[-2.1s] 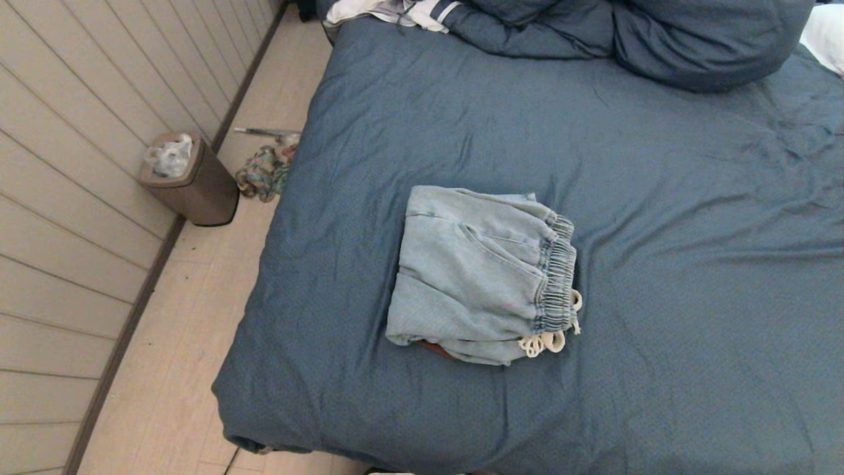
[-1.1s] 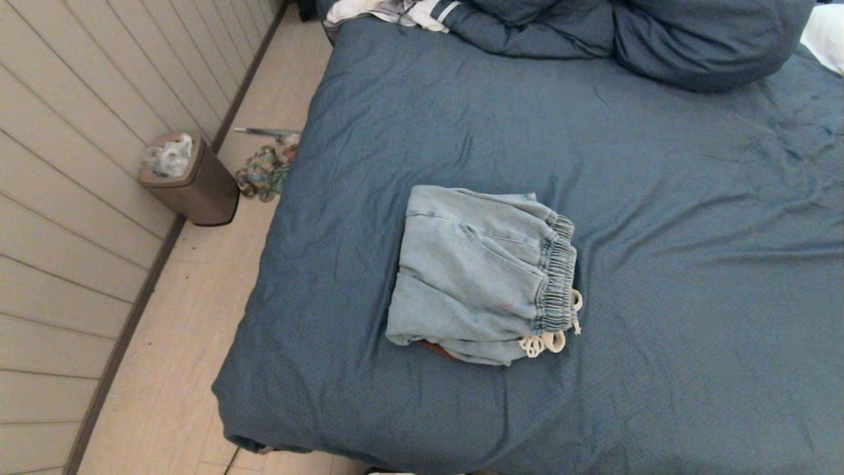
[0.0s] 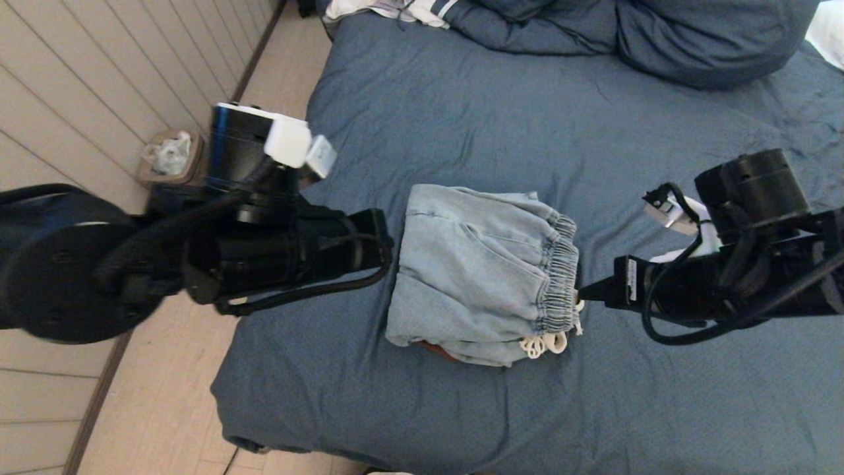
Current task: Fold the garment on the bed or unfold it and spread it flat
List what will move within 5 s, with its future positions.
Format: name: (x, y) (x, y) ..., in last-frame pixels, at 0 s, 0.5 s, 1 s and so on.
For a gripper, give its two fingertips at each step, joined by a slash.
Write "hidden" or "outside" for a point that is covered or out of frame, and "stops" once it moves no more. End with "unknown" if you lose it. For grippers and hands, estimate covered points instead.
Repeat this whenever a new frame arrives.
light blue denim shorts: (481, 273) (481, 273) (481, 273) (480, 271) (474, 265) (469, 261) stops
robot's left gripper: (397, 243)/(398, 242) (425, 277)/(426, 277) (423, 285)/(424, 284) (422, 287)/(423, 287) (423, 291)/(424, 290) (435, 285)/(450, 283) (419, 284)/(470, 283) (431, 302)/(496, 306) (441, 299)/(476, 299) (439, 285)/(443, 284) (437, 285)/(441, 285)
robot's right gripper: (584, 294)/(610, 301) (528, 308)/(576, 311) (522, 289)/(569, 290) (513, 264)/(523, 264) (486, 229)/(496, 229) (433, 223)/(444, 223) (423, 229)/(434, 229) (413, 225)/(425, 225) (412, 234)/(424, 234) (419, 236)/(431, 236) (406, 210)/(454, 212)

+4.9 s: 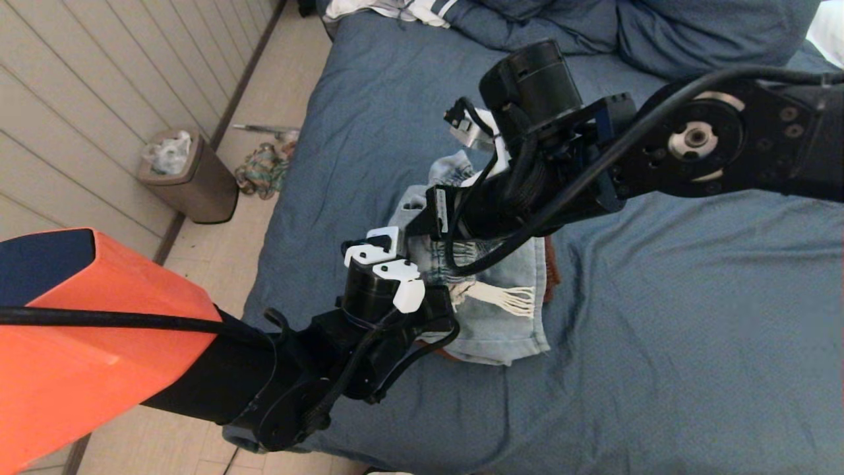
light blue denim shorts: (466, 264) (457, 262) (440, 253) (429, 259) (418, 264) (413, 270) stops
robot's left gripper: (437, 285)/(441, 285) (414, 263)/(418, 263) (357, 219)/(360, 218) (342, 254)/(345, 253) (328, 274)/(331, 272) (318, 302)/(321, 301) (303, 311)/(334, 299) (269, 283)/(318, 261) (260, 269)/(313, 244) (332, 240)/(335, 239) (325, 193)/(326, 193)
robot's right gripper: (407, 230)/(447, 230) (457, 150)/(516, 163) (498, 200)/(562, 210) (511, 267)/(544, 265) (516, 289)/(518, 289) (503, 302)/(505, 302) (501, 305)/(502, 304) (495, 288)/(497, 287) (495, 271)/(497, 271) (487, 247)/(489, 247) (500, 236)/(502, 236)

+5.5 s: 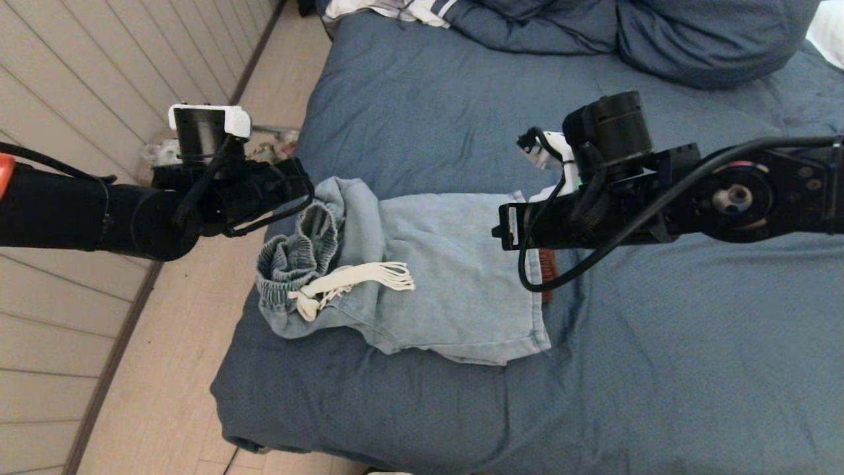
light blue denim shorts: (409, 272) (409, 272) (409, 272) (409, 272) (409, 272) (407, 269) (402, 241) (396, 213) (384, 194) (385, 202) (390, 211)
robot's left gripper: (299, 181)/(314, 176) (314, 215)/(353, 204) (322, 224)/(368, 214) (314, 224)/(363, 212) (322, 219)/(352, 212) (335, 202)/(338, 201) (329, 135)/(332, 135) (291, 39)/(295, 37) outside outside (303, 34)/(307, 31)
robot's right gripper: (496, 232)/(498, 232) (495, 235)/(497, 235) (495, 236)/(497, 236) (495, 237)/(497, 237) (496, 236)/(498, 236) (496, 231)/(498, 231) (504, 222)/(505, 222) (517, 205)/(519, 205) (516, 205)/(518, 205) (495, 207)/(524, 207) (470, 204)/(512, 204)

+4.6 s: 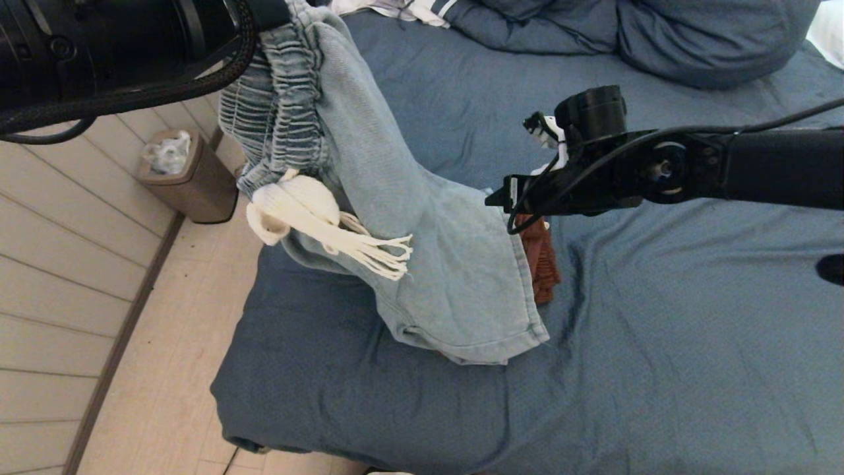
light blue denim shorts: (385, 205) (390, 213) (390, 216) (390, 213) (383, 183) (370, 145) (388, 101) (426, 86) (439, 93) (405, 89) (353, 82)
robot's left gripper: (286, 5)/(291, 3) (305, 42)/(309, 39) (305, 54)/(309, 52) (306, 57)/(310, 55) outside outside outside outside outside outside outside
robot's right gripper: (489, 200)/(522, 201) (463, 207)/(507, 207) (457, 213)/(488, 212) (476, 201)/(479, 201) (507, 152)/(510, 152) (559, 87)/(563, 88) (642, 6)/(646, 8) outside (729, 5)/(733, 7) outside outside

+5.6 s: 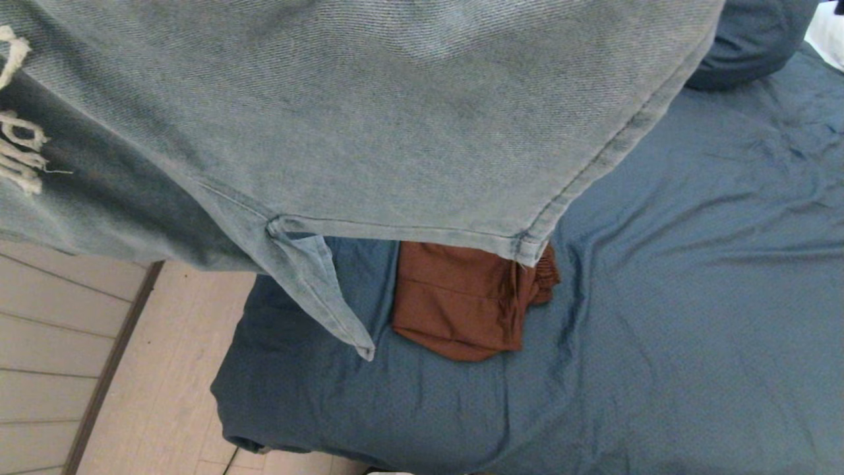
light blue denim shorts: (290, 73) (274, 69) (257, 66) (315, 115) (382, 158) (385, 173) (381, 185) (376, 197) (376, 210) stops
robot's left gripper: outside outside outside outside outside (351, 9)/(354, 7) (353, 21)/(356, 20) (328, 44)/(331, 43) (308, 67)/(348, 55) (283, 73)/(338, 53) (324, 151)/(331, 150)
robot's right gripper: outside outside outside (578, 23)/(582, 25) (562, 81)/(566, 82) (547, 117)/(551, 118) (538, 119)/(570, 125) (580, 113)/(626, 128) (586, 120)/(637, 137) (586, 119)/(635, 136) (605, 111)/(614, 114)

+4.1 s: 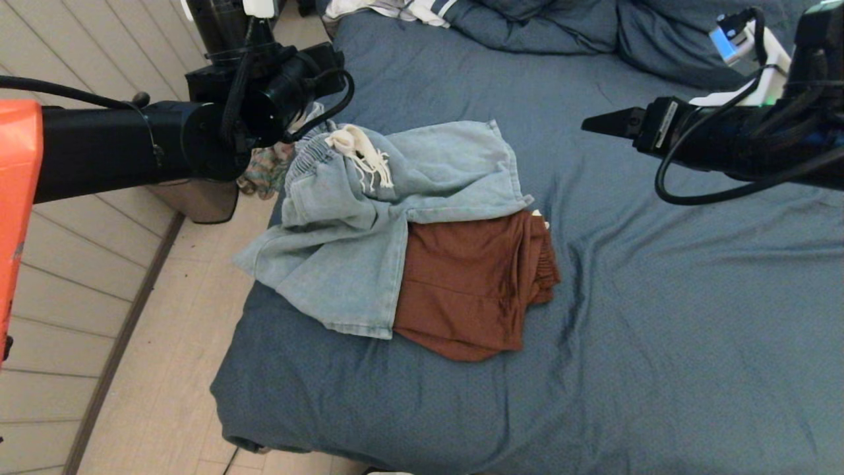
light blue denim shorts: (376, 214) (376, 214) (376, 214) (376, 214) (376, 214) (376, 214) (376, 214) (375, 214) (377, 216) (380, 224) (385, 234)
robot's left gripper: (304, 66)/(350, 52) (292, 97)/(337, 83) (324, 182)/(325, 181) (314, 269)/(315, 269) (312, 297)/(345, 287) (297, 306)/(345, 292) (304, 314)/(353, 298) (326, 302)/(328, 301) (342, 297)/(344, 297) (347, 319)/(350, 319) (384, 364)/(387, 364)
robot's right gripper: (585, 121)/(637, 138) (590, 121)/(629, 135) (611, 107)/(613, 108) (603, 106)/(605, 106) (593, 120)/(595, 120) (586, 129)/(587, 130) (585, 131)/(586, 131) (584, 128)/(586, 129) (594, 117)/(595, 118) (601, 108)/(602, 109) (602, 108)/(604, 109)

